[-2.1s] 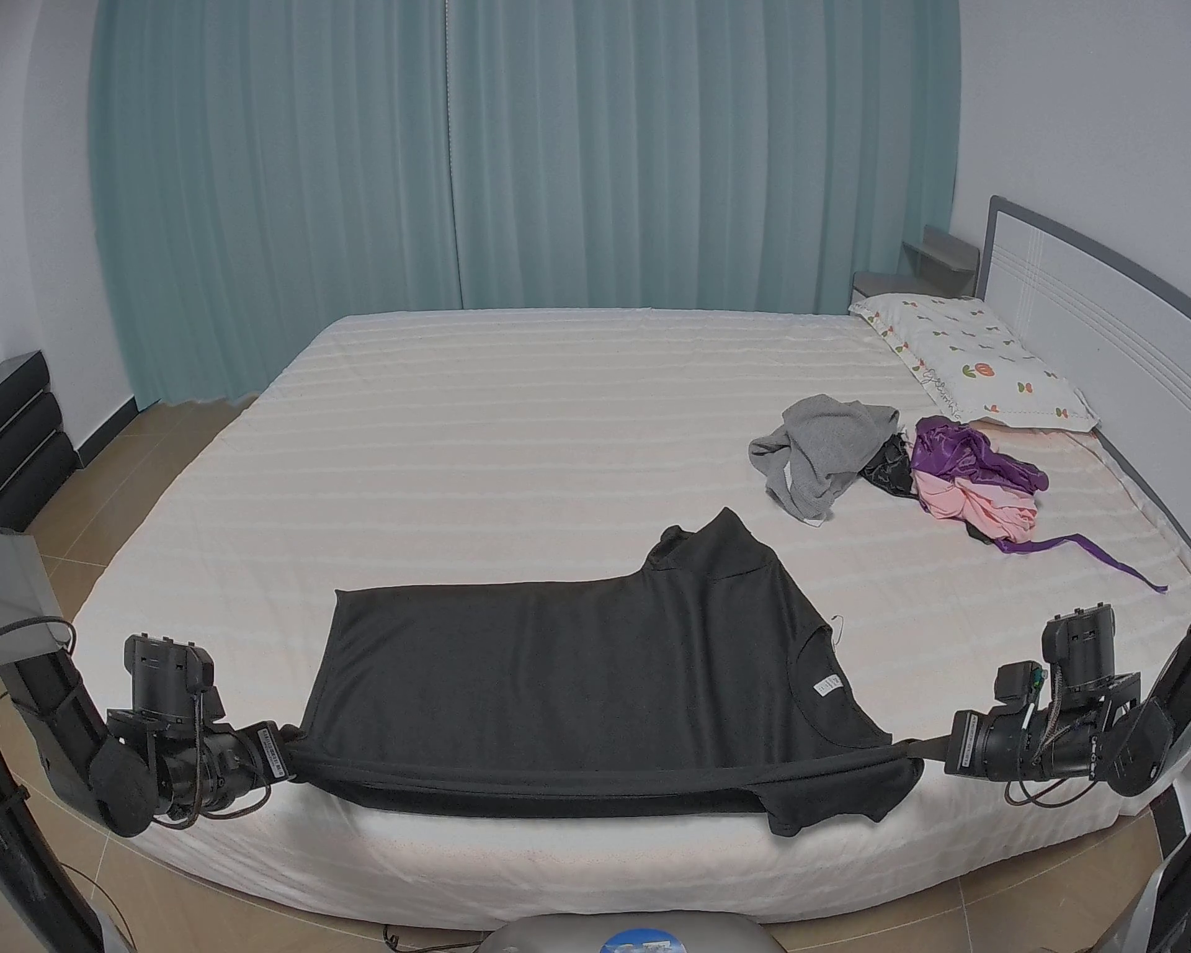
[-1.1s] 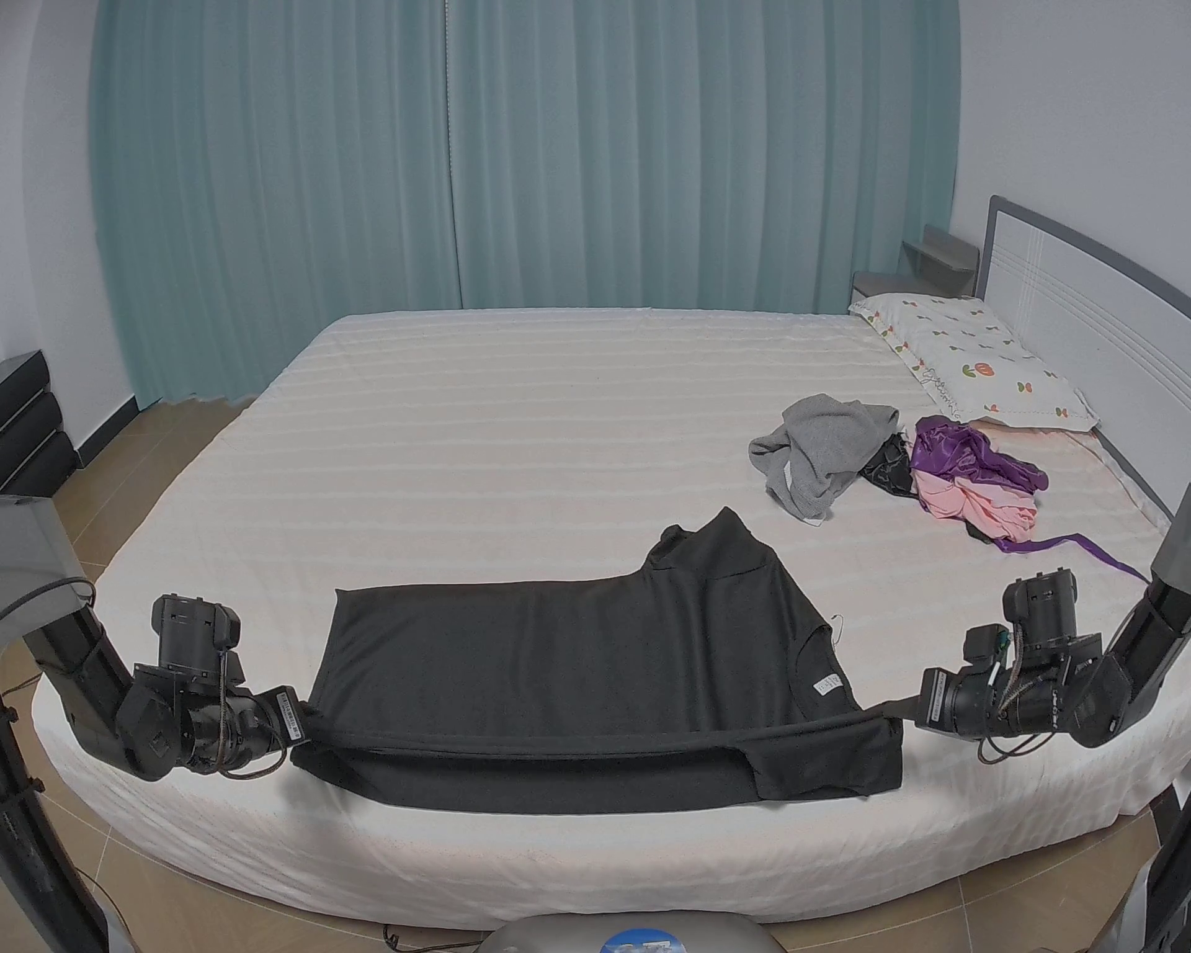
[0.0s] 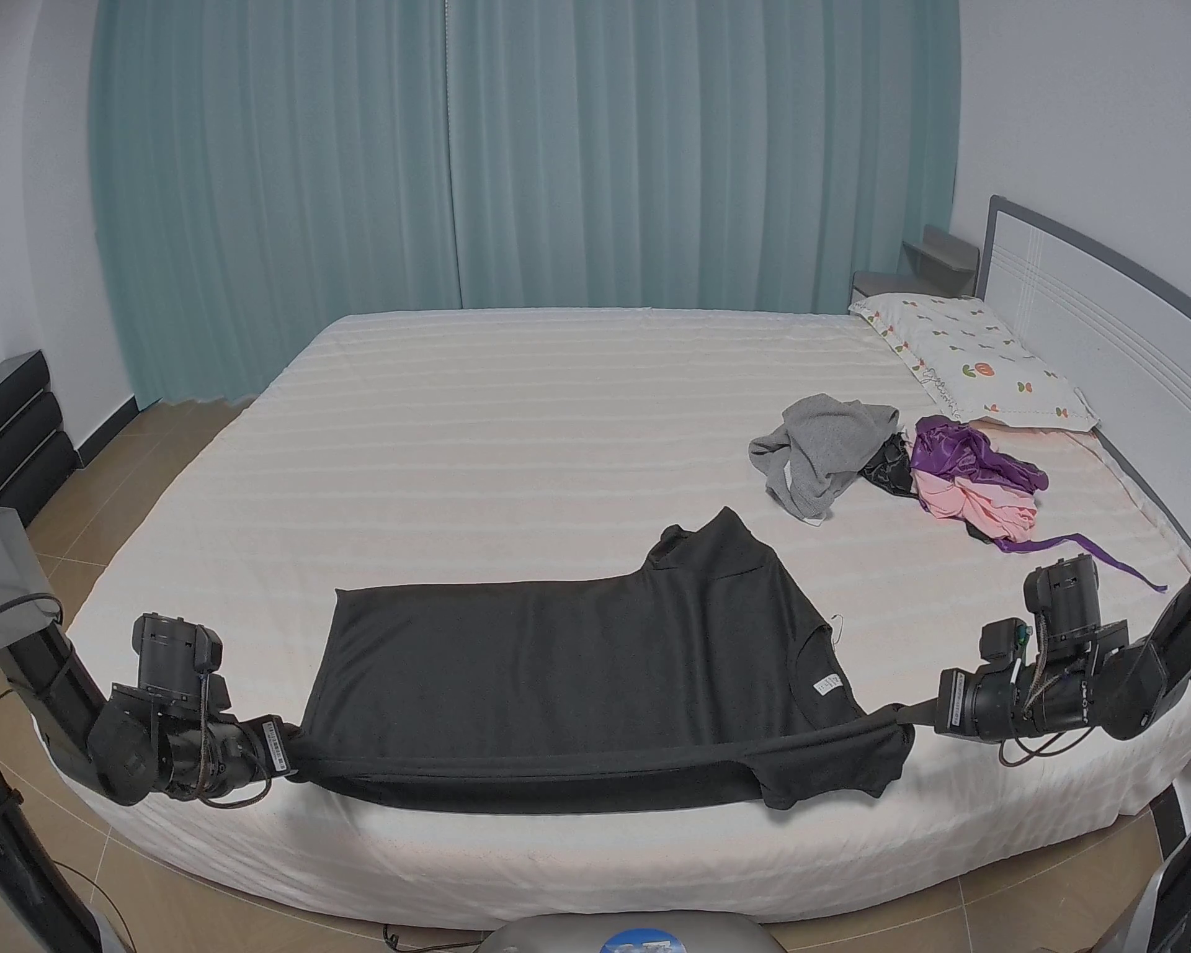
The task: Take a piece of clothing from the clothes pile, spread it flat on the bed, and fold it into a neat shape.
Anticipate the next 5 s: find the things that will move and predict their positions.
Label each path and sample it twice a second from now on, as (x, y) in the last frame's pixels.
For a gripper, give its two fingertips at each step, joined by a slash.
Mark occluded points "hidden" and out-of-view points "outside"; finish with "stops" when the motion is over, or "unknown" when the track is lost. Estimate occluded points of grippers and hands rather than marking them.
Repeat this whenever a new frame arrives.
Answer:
robot's left gripper: (279, 756)/(284, 754) (281, 742)/(285, 741) (307, 722)/(311, 720) (293, 735)/(358, 703) (287, 729)/(346, 682) (304, 746)/(357, 691) (311, 785)/(377, 743) (329, 769)/(362, 749) (325, 738)/(329, 735) (319, 715)/(322, 712) (309, 733)/(336, 706)
robot's right gripper: (903, 716)/(906, 717) (898, 706)/(901, 707) (866, 690)/(869, 691) (827, 685)/(878, 702) (849, 678)/(902, 712) (855, 696)/(902, 735) (853, 703)/(901, 741) (852, 703)/(900, 742) (852, 703)/(900, 741) (839, 683)/(887, 719) (816, 692)/(865, 726)

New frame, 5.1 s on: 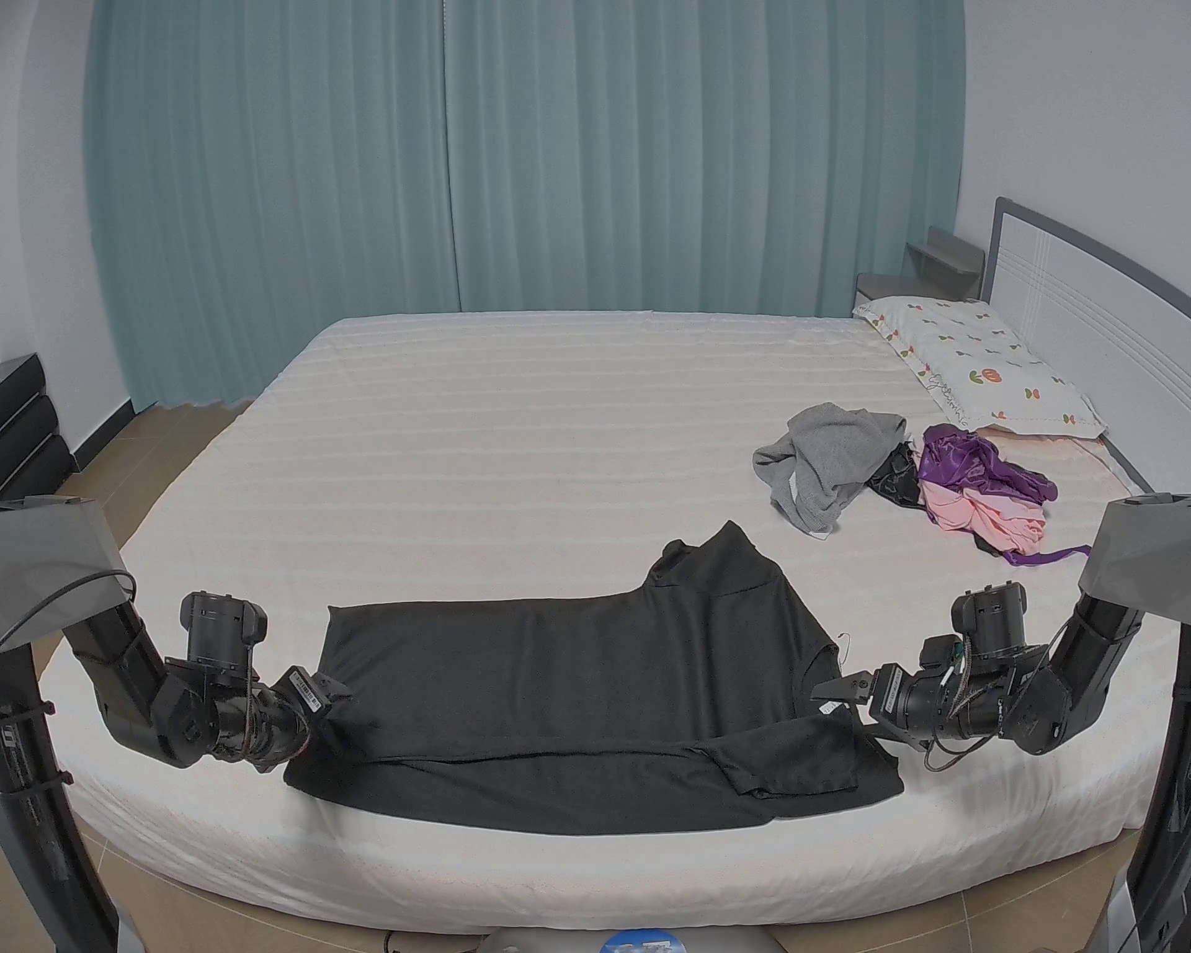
robot's left gripper: (301, 743)/(346, 697) (313, 741)/(358, 696) (319, 717)/(322, 715) (310, 694)/(312, 690) (308, 687)/(311, 684) (309, 691)/(312, 687) (309, 694)/(312, 691) (291, 707)/(294, 704) (265, 735)/(268, 733) (252, 778)/(256, 775) (244, 782)/(248, 780)
robot's right gripper: (815, 695)/(865, 729) (813, 703)/(864, 737) (813, 700)/(863, 734) (814, 691)/(863, 725) (805, 696)/(857, 720) (796, 707)/(843, 720) (832, 709)/(835, 709) (864, 710)/(866, 711) (887, 720)/(890, 721) (900, 734)/(903, 735) (912, 750)/(914, 750)

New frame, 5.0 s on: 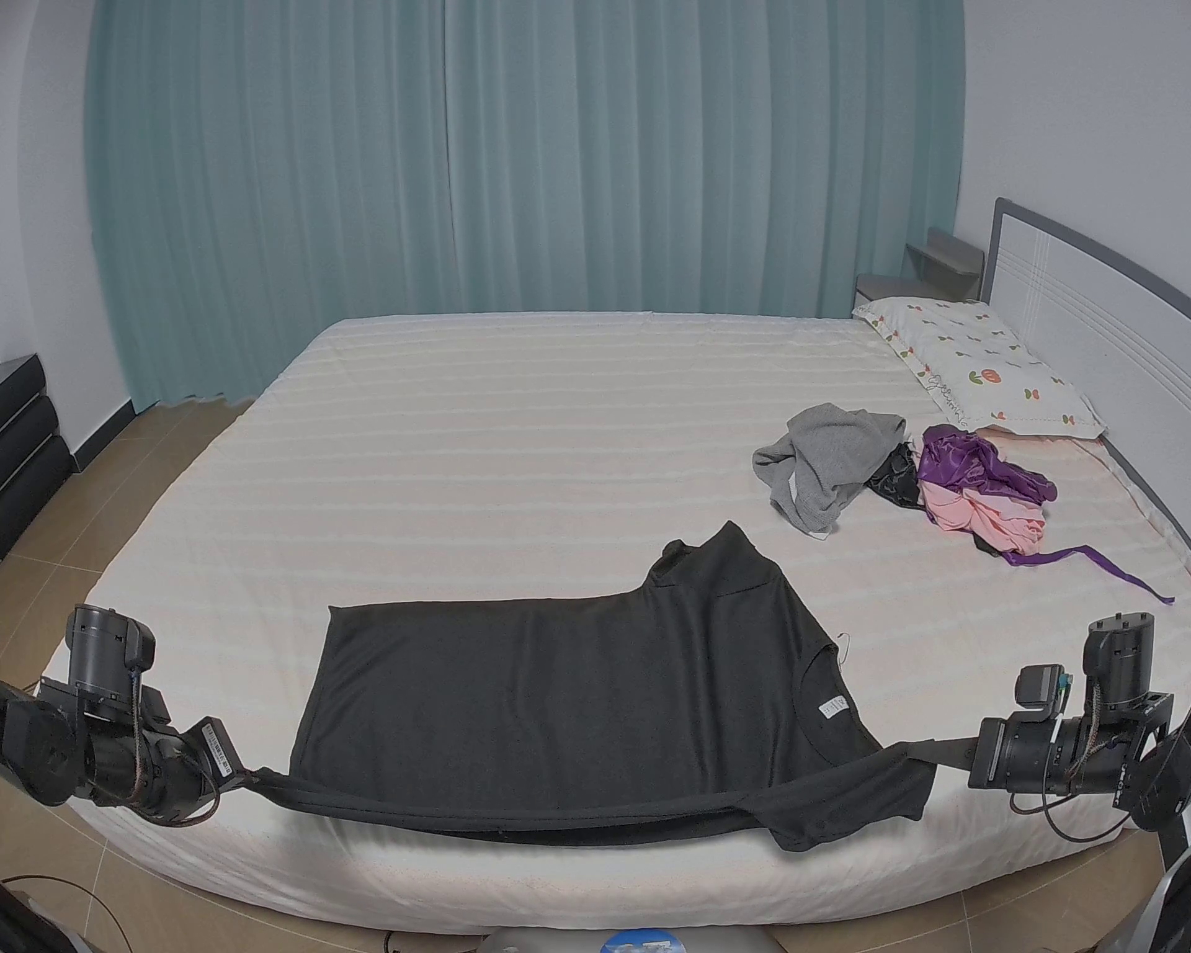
robot's left gripper: (244, 782)/(248, 780) (239, 803)/(243, 801) (254, 789)/(257, 786) (267, 725)/(271, 722) (270, 726)/(273, 723) (291, 718)/(294, 715) (306, 724)/(309, 721) (282, 745)/(338, 694) (287, 739)/(336, 681) (283, 737)/(331, 677) (278, 740)/(325, 678)
robot's right gripper: (912, 750)/(914, 750) (920, 771)/(922, 771) (906, 742)/(908, 742) (878, 706)/(881, 707) (868, 698)/(870, 699) (851, 685)/(853, 685) (834, 687)/(838, 689) (821, 666)/(867, 695) (838, 642)/(877, 682) (835, 650)/(875, 688) (832, 656)/(872, 694)

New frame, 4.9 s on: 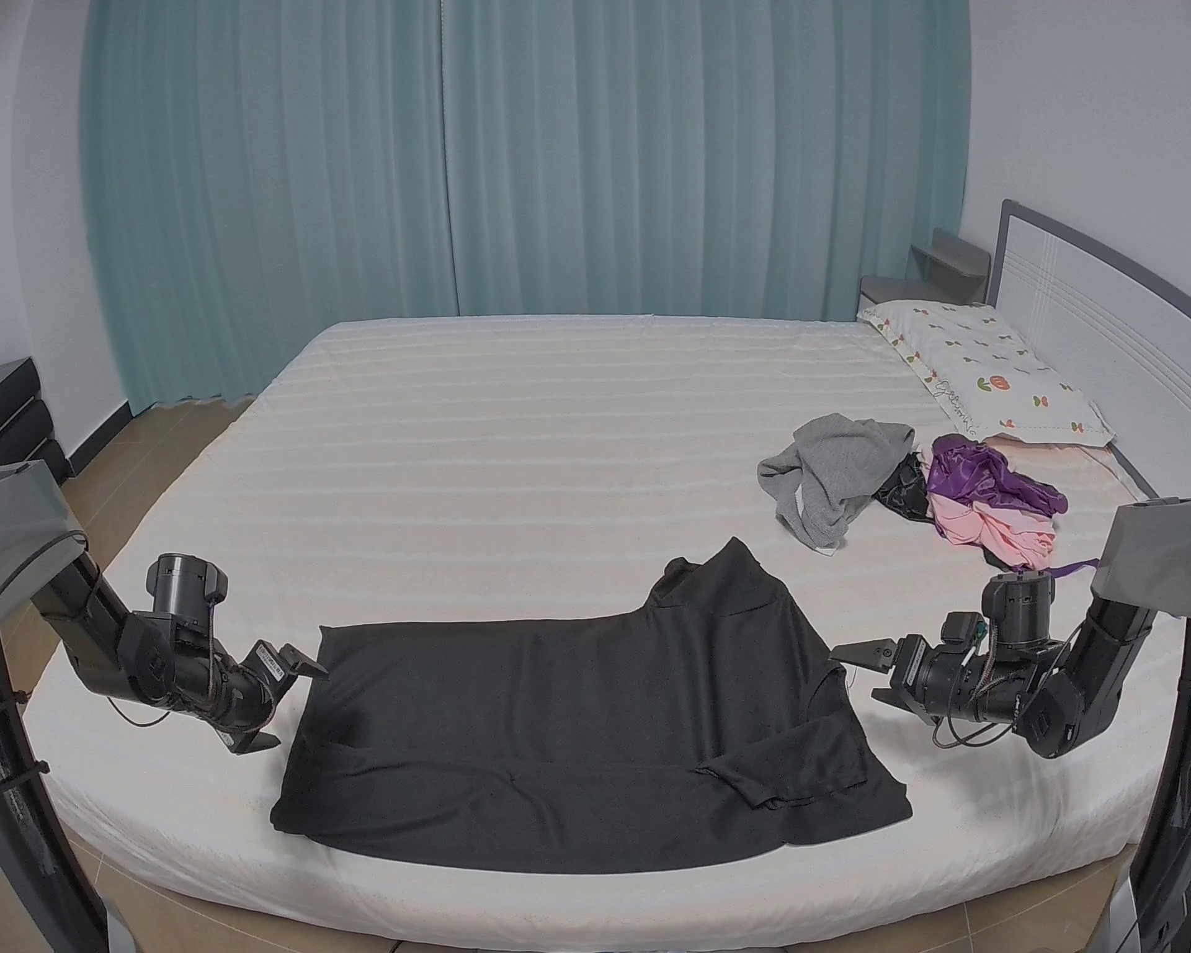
robot's left gripper: (279, 740)/(326, 678) (281, 721)/(327, 659) (306, 711)/(354, 650) (307, 717)/(355, 656) (308, 700)/(356, 640) (323, 630)/(372, 579) (330, 620)/(378, 579) (340, 627)/(370, 605) (342, 611)/(344, 609) (340, 599)/(342, 597) (339, 598)/(342, 596)
robot's right gripper: (833, 655)/(874, 693) (829, 657)/(870, 695) (824, 658)/(865, 695) (824, 657)/(865, 694) (824, 657)/(865, 695) (823, 661)/(864, 698) (816, 670)/(859, 706) (813, 673)/(856, 708) (798, 638)/(844, 674) (774, 567)/(823, 600) (756, 553)/(805, 583)

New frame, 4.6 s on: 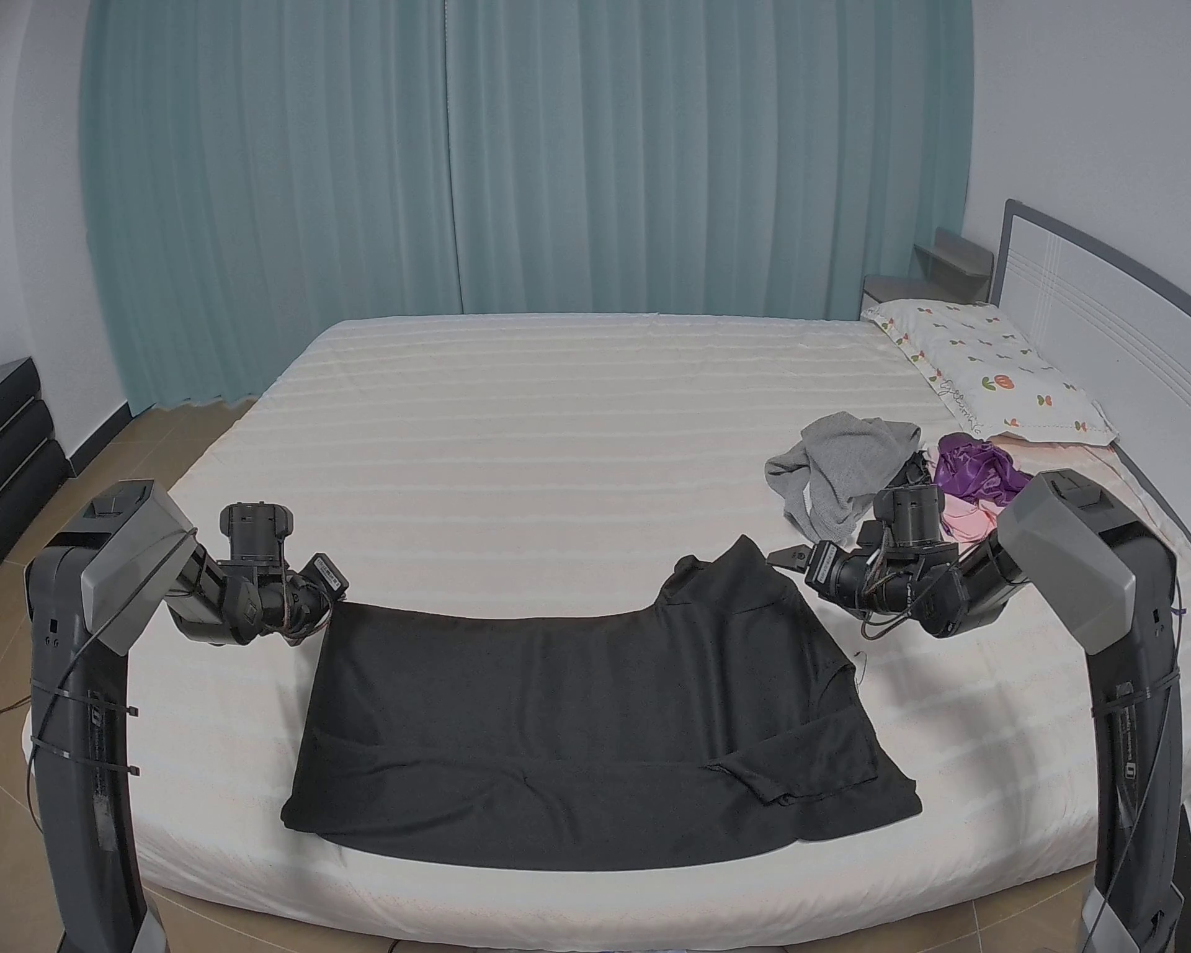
black T-shirt: (610, 728) (610, 726) (609, 724) (608, 719) (604, 706) (603, 703) (605, 710) (605, 717) (605, 726) (604, 721) (603, 710)
robot's left gripper: (340, 599)/(342, 596) (339, 598)/(341, 595) (339, 597)/(341, 594) (331, 588)/(334, 586) (316, 566)/(319, 563) (310, 570)/(312, 567) (311, 581)/(313, 578) (312, 592)/(314, 589) (306, 611)/(309, 607) (284, 602)/(287, 598) (315, 578)/(317, 575)
robot's right gripper: (771, 562)/(821, 595) (753, 555)/(803, 586) (781, 575)/(784, 577) (799, 557)/(802, 559) (804, 535)/(806, 537) (809, 531)/(811, 533) (816, 555)/(818, 557) (826, 567)/(828, 569) (835, 594)/(837, 596) (835, 576)/(837, 578) (826, 550)/(828, 552)

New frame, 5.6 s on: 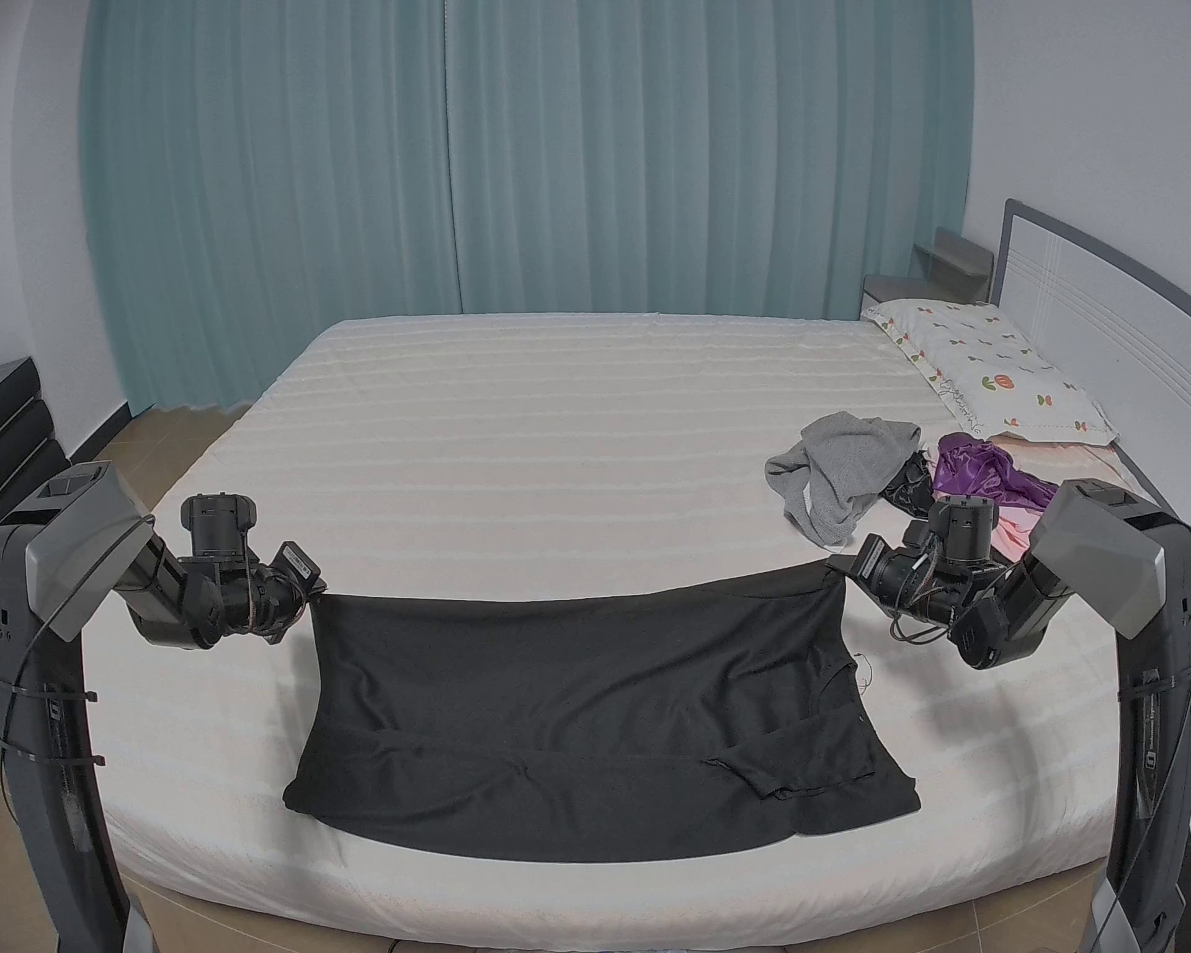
black T-shirt: (607, 717) (607, 731) (608, 745) stops
robot's left gripper: (321, 591)/(323, 588) (305, 632)/(308, 629) (300, 694)/(303, 692) (299, 716)/(302, 715) (272, 731)/(328, 702) (301, 688)/(349, 662) (328, 669)/(331, 666) (325, 670)/(328, 667) (321, 673)/(330, 666) (289, 690)/(333, 638) (277, 756)/(320, 702)
robot's right gripper: (833, 562)/(836, 564) (842, 609)/(845, 610) (856, 663)/(858, 664) (857, 692)/(860, 693) (841, 661)/(884, 683) (844, 639)/(888, 667) (835, 634)/(878, 663) (838, 641)/(845, 645) (852, 635)/(854, 636) (842, 629)/(888, 664) (878, 649)/(913, 699)

